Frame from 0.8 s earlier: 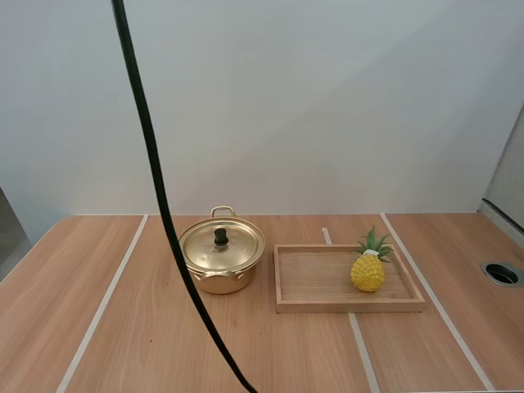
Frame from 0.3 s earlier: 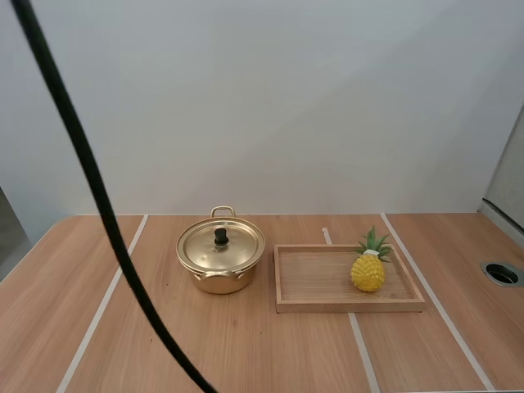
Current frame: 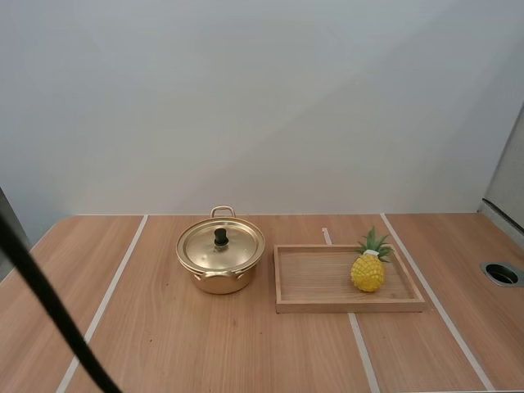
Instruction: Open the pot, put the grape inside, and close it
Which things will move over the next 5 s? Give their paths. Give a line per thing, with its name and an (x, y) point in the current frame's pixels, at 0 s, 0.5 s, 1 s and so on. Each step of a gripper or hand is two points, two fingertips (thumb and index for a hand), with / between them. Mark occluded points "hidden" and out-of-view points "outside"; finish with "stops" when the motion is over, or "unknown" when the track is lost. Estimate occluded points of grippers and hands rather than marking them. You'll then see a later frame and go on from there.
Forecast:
gold pot lid with black knob: (220, 245) (220, 245) (220, 245) (220, 245) (220, 245) (220, 245) (220, 245) (220, 245) (220, 245) (197, 225) (188, 222)
human hand: outside outside outside outside outside outside outside outside (108, 248)/(122, 239) (153, 226)/(166, 218) (183, 220)/(196, 214)
robot's left gripper: outside outside (68, 101)/(69, 101) (143, 223)/(144, 223) (151, 265)/(151, 265) (150, 281)/(151, 281) (150, 278)/(151, 278) stops
robot's right gripper: outside outside (448, 135)/(448, 135) (395, 242)/(395, 242) (382, 279)/(382, 279) (383, 291)/(383, 291) stops

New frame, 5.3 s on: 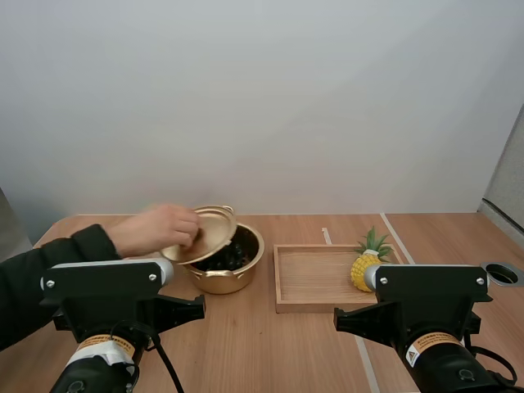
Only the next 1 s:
gold pot lid with black knob: (197, 235) (210, 244) (210, 244)
human hand: (187, 232)/(201, 226) (138, 211)/(166, 196) outside

